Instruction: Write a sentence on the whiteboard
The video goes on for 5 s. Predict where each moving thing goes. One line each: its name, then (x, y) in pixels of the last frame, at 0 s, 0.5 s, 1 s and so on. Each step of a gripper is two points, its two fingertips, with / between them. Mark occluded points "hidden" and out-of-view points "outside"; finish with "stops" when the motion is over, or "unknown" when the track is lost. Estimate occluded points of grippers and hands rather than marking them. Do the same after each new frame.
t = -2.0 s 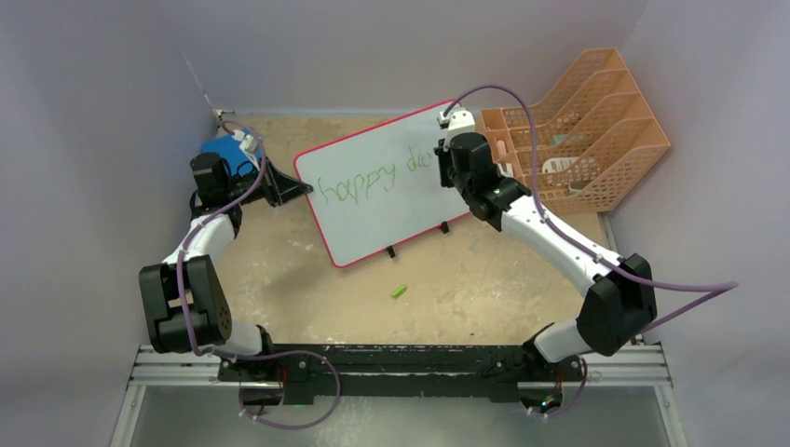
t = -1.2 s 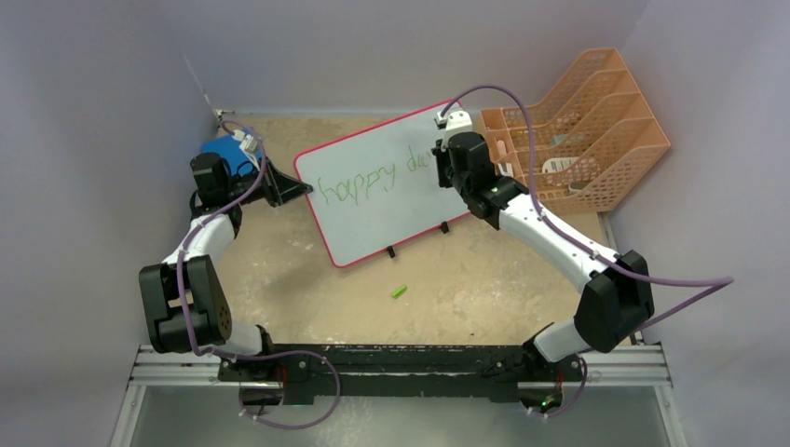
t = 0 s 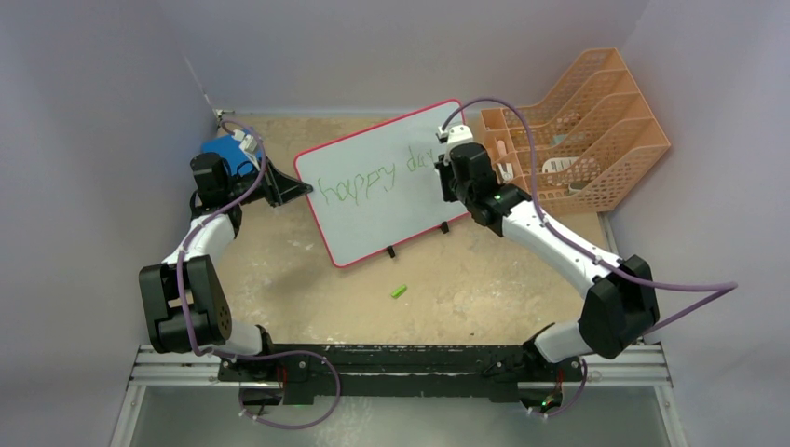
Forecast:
white marker pen: (439, 169) (442, 179) (448, 162) (446, 156) (444, 153) (442, 151) (442, 150) (442, 152) (443, 157) stops
robot's right gripper: (445, 180)/(447, 179) (446, 185)/(448, 184) (452, 169)/(453, 168) (450, 162)/(452, 162) (449, 161)/(450, 161) (447, 158)/(449, 158) (444, 158)/(446, 157) (444, 159)/(446, 159) (447, 166)/(449, 166) stops

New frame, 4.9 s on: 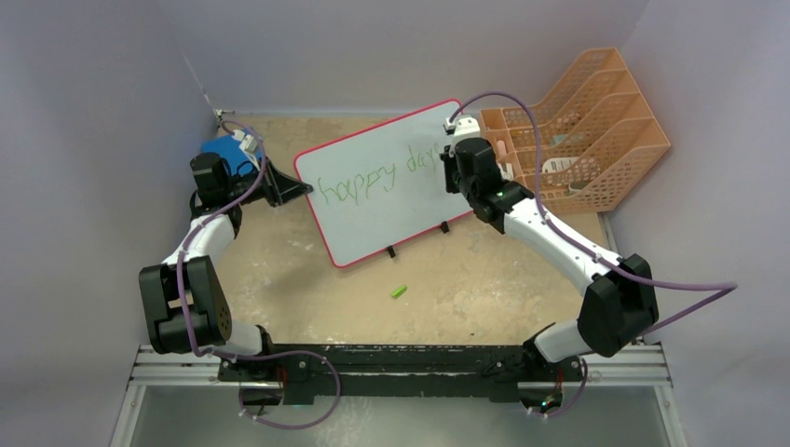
white marker pen: (444, 161) (444, 161) (448, 160) (458, 155) (473, 158) (487, 160) (486, 174) (490, 176) stops
robot's left gripper: (310, 186)/(311, 186) (310, 186)/(311, 186) (310, 186)/(311, 187) (304, 181)/(312, 185) (276, 170)/(300, 174) (280, 182)/(306, 187) (361, 234)/(383, 246) (383, 267)/(406, 284) (396, 283)/(408, 293) (397, 287)/(406, 294) (396, 292)/(404, 298)
robot's right gripper: (449, 169)/(451, 169) (446, 170)/(448, 170) (451, 161)/(453, 160) (460, 157)/(462, 157) (476, 161)/(478, 161) (491, 164)/(493, 163) (489, 177)/(491, 177) (493, 181)/(495, 181) stops

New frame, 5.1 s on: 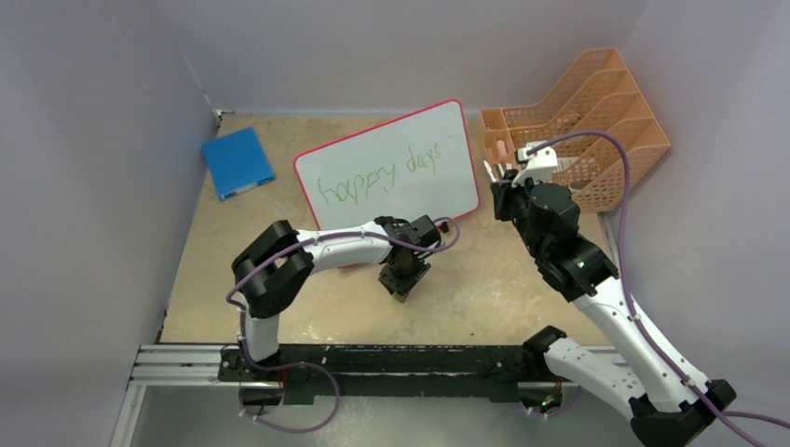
white marker pen: (492, 178) (492, 178) (490, 179) (485, 183) (463, 196) (433, 220) (421, 236) (413, 244) (409, 247) stops
green marker cap: (399, 291) (399, 291) hidden hidden (383, 235) (385, 240) (383, 244) stops
robot's left gripper: (395, 293)/(403, 299) (394, 295)/(401, 301) (390, 291)/(392, 293) (384, 249)/(386, 251) (379, 234)/(381, 237) (382, 237)/(383, 240) (381, 245)/(381, 248) (374, 240)/(375, 243) stops
robot's right gripper: (496, 182)/(498, 181) (496, 182)/(498, 181) (494, 184)/(496, 183) (489, 186)/(491, 186) (466, 199)/(468, 198) (438, 223)/(439, 221) (426, 238)/(427, 236) (419, 246)/(420, 244) (415, 249)/(416, 247) stops

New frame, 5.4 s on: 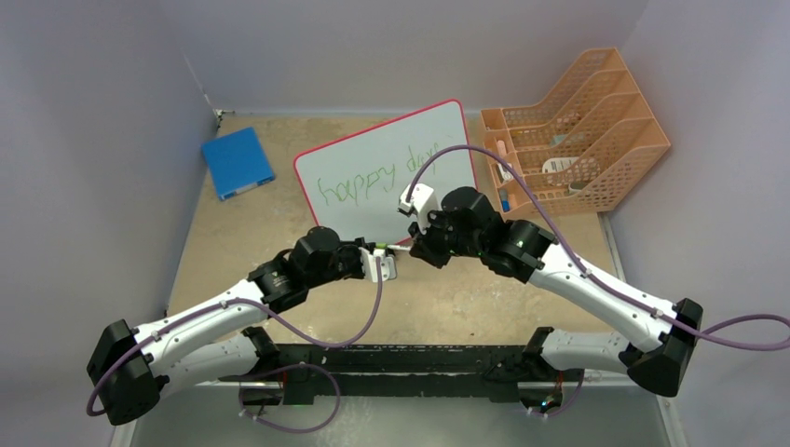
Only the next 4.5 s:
white marker pen: (404, 249) (401, 250) (398, 255) (396, 257) (390, 256) (388, 256) (410, 241) (425, 225) (432, 220) (429, 220)
green marker cap: (380, 246) (381, 248) hidden hidden hidden hidden (395, 232) (408, 210) (413, 200) (410, 200)
robot's left gripper: (376, 245)/(376, 248) (376, 246)/(377, 249) (377, 252)/(377, 255) (376, 260)/(376, 263) (372, 262)/(372, 266) (387, 248)/(388, 256) (373, 220)/(385, 246) (381, 224)/(402, 230) (397, 228)/(413, 220) (416, 220)/(426, 211)
robot's right gripper: (411, 249)/(412, 248) (408, 250)/(409, 248) (405, 253)/(406, 251) (400, 258)/(401, 256) (393, 259)/(394, 257) (394, 263)/(395, 261) (412, 242)/(414, 241) (428, 229)/(430, 228) stops

